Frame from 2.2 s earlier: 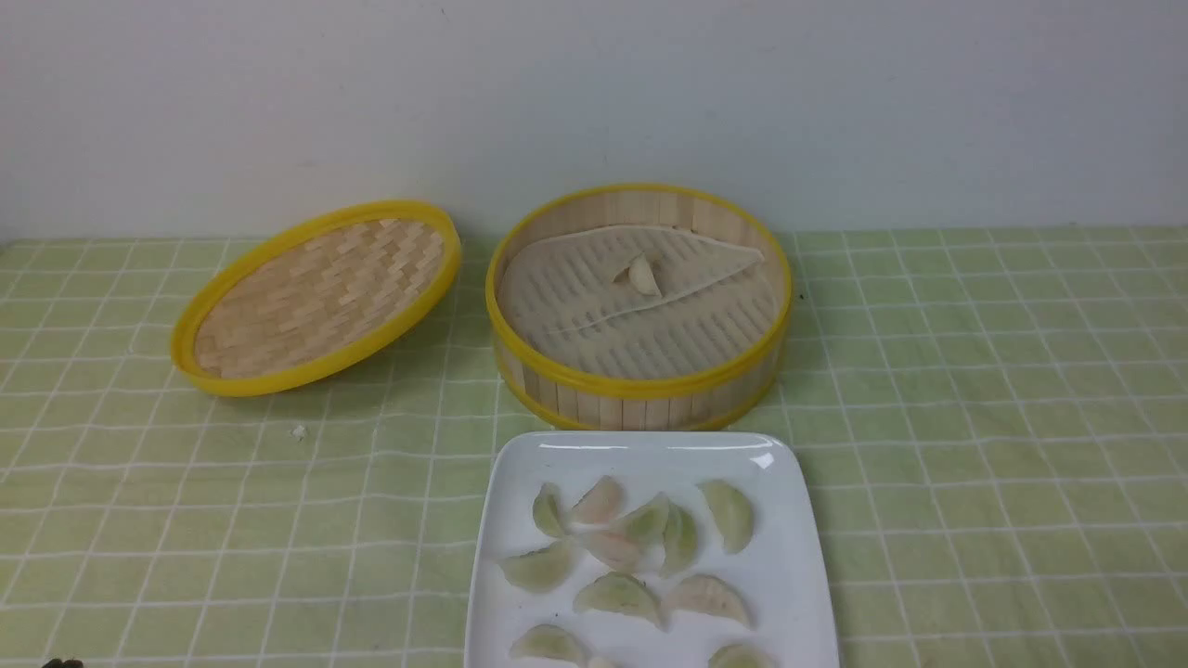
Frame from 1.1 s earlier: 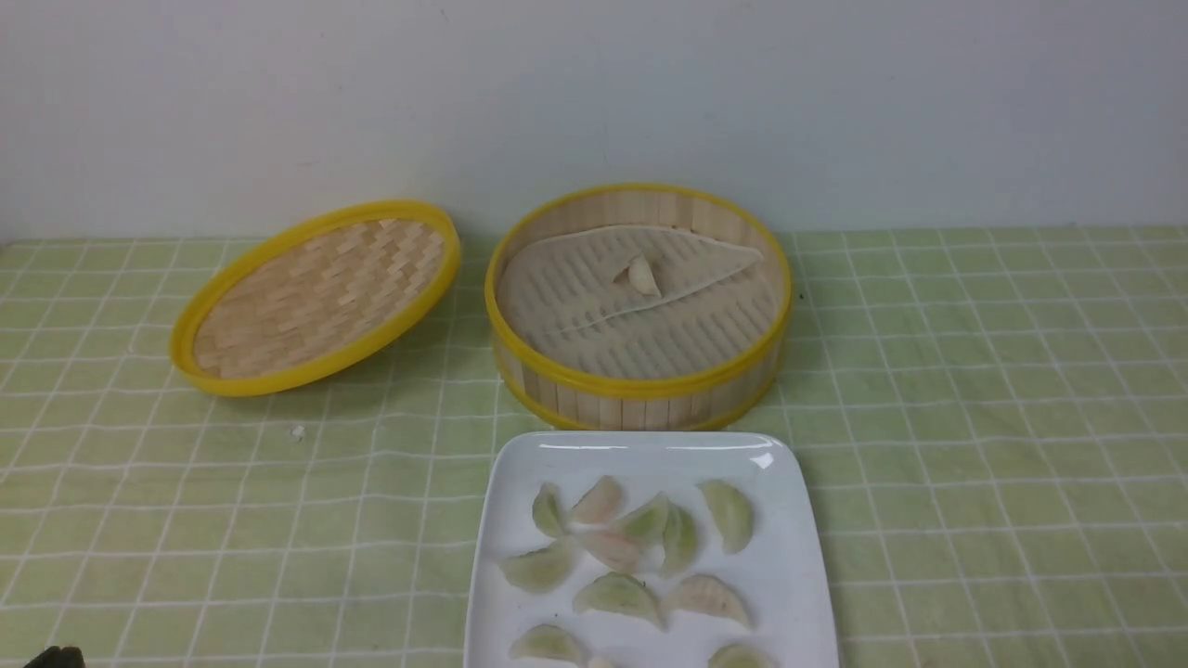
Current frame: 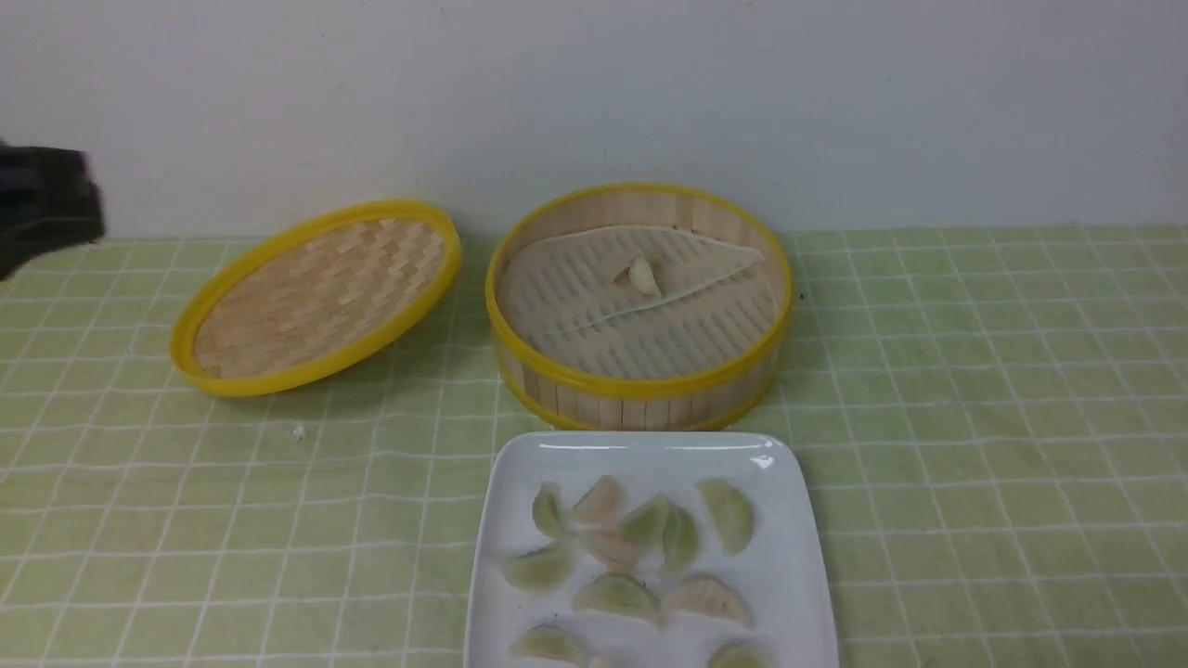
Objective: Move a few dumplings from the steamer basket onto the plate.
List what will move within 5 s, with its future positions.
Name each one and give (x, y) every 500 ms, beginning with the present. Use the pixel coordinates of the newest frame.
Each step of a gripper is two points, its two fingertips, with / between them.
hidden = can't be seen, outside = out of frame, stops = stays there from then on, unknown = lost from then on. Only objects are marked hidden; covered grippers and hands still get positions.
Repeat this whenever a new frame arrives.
pale pink dumpling: (639, 275) (639, 275) (639, 275) (639, 275) (634, 273) (631, 273) hidden hidden hidden (573, 161) (531, 163)
robot's left gripper: (100, 212)/(100, 212) (479, 237)/(479, 237) (616, 247)/(616, 247) (621, 231)/(654, 246) (597, 233)/(637, 277) (579, 206)/(615, 252) (592, 240)/(626, 285) (619, 259)/(630, 274) (586, 219)/(599, 233) (556, 77)/(578, 88) (481, 407)/(505, 420)
robot's right gripper: outside outside outside outside outside outside outside outside outside outside (1096, 296)/(1097, 296)

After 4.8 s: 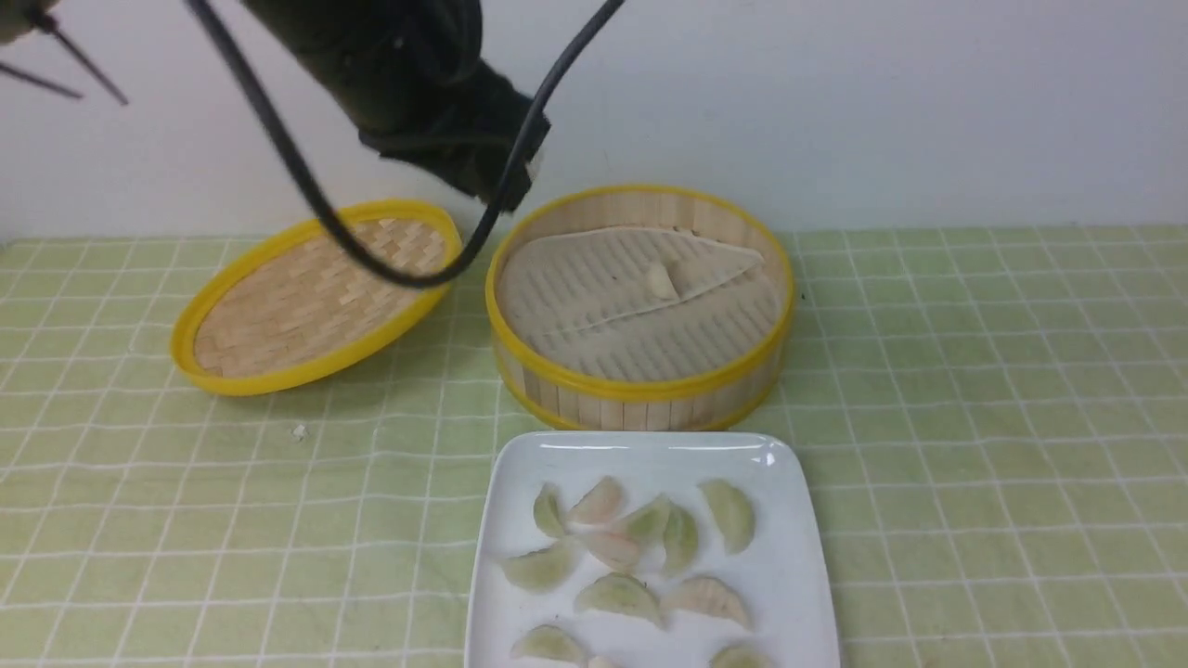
pale pink dumpling: (531, 163) hidden (535, 597) (533, 625) stops
pale pleated dumpling: (661, 280) (661, 280) (661, 280) (661, 280) (661, 280) (635, 278) (618, 276) (612, 275) (625, 260) (685, 231) (748, 395)
robot's left gripper: (488, 199)/(513, 209) (536, 555)/(558, 571) (534, 542)/(591, 582) (459, 458)/(460, 459) (239, 458)/(239, 458) (156, 410)/(156, 410) (149, 405)/(149, 405) (147, 403)/(147, 403) (146, 403)/(146, 403) (143, 401)/(143, 401) (152, 407)/(152, 407)
robot's right gripper: outside (964, 359)/(965, 359) (877, 287)/(877, 287) (718, 232)/(722, 230) (669, 268)/(700, 249) (624, 270)/(658, 246) (616, 271)/(649, 247) (617, 299)/(646, 273) (636, 295)/(655, 277) (688, 170)/(714, 156) (791, 466)/(821, 452)

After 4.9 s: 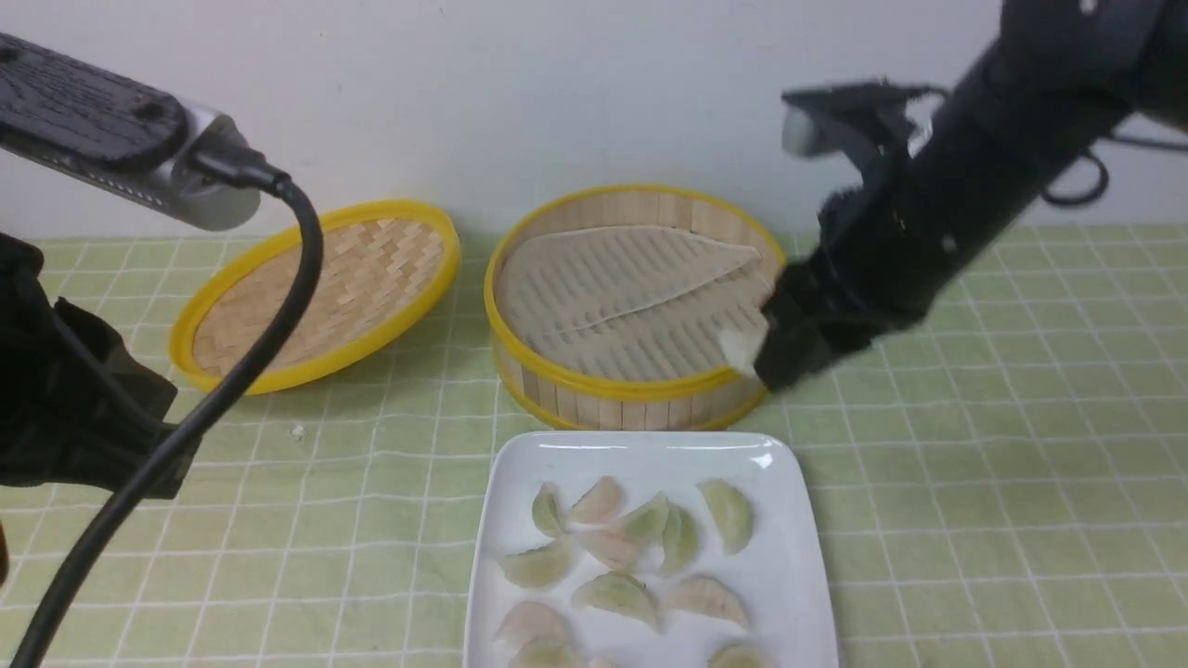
pale pleated dumpling: (744, 349) (763, 581) (793, 623) stops
robot's left gripper: (148, 404)/(148, 404) (160, 412)/(160, 412) (163, 414)/(163, 414) (188, 375)/(188, 375) (221, 315)/(221, 315) (92, 295)/(92, 295) outside (12, 473)/(12, 473) (71, 661)/(71, 661) outside outside
robot's right gripper: (769, 371)/(799, 360) (781, 607)/(811, 589) (792, 527)/(826, 510) outside outside outside stops

